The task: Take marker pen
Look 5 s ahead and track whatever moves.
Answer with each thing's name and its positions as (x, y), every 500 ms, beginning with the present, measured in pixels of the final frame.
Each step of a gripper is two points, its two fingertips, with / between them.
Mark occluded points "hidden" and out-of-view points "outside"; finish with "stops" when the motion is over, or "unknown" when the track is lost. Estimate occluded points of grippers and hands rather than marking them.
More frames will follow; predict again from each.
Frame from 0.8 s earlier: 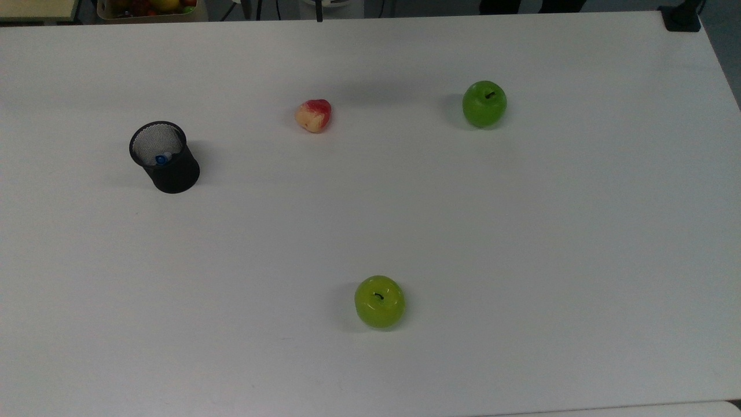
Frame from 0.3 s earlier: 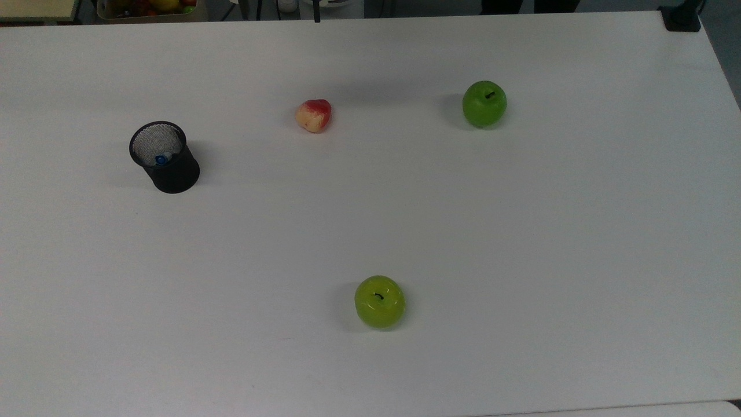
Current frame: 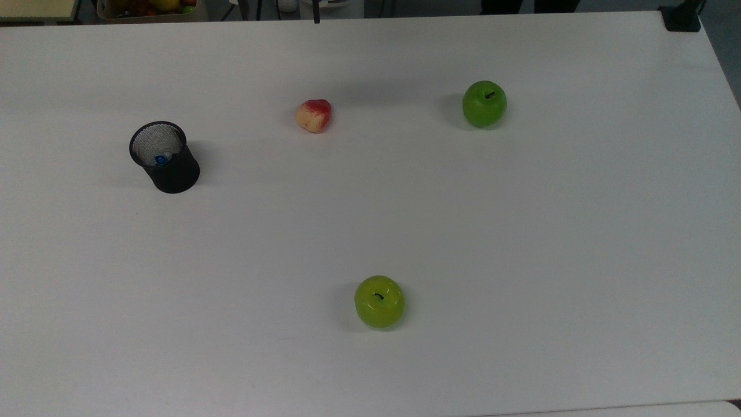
blue and white marker pen: (170, 162) (170, 162) (170, 162) (170, 162) (170, 162) (170, 162) (168, 161) (167, 160) (153, 144) (138, 120) (210, 133)
gripper: (248, 17)/(312, 19) (222, 33)/(287, 31) (162, 69)/(226, 65) (137, 120)/(197, 118) (127, 153)/(183, 152) (146, 167)/(179, 166) (157, 168)/(169, 168) (155, 168)/(167, 168) (142, 161)/(154, 161) (126, 129)/(139, 129) (176, 130)/(189, 130)

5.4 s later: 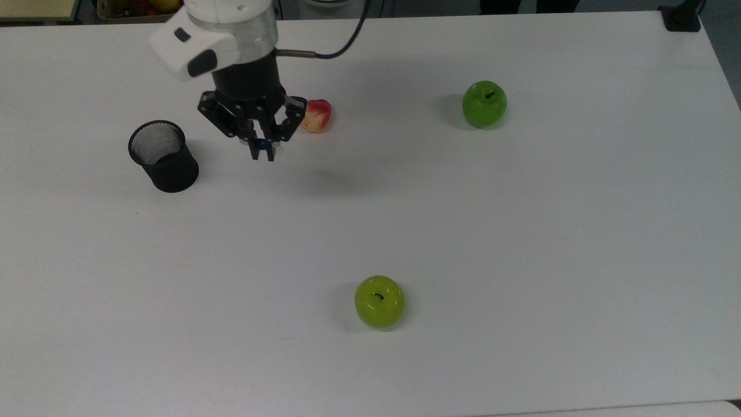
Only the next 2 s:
blue and white marker pen: (270, 145) (332, 162) (355, 172) stops
gripper: (258, 155)/(271, 156) (331, 176)/(342, 176) (348, 187)/(359, 188) (336, 184)/(383, 187) (307, 126)/(365, 130)

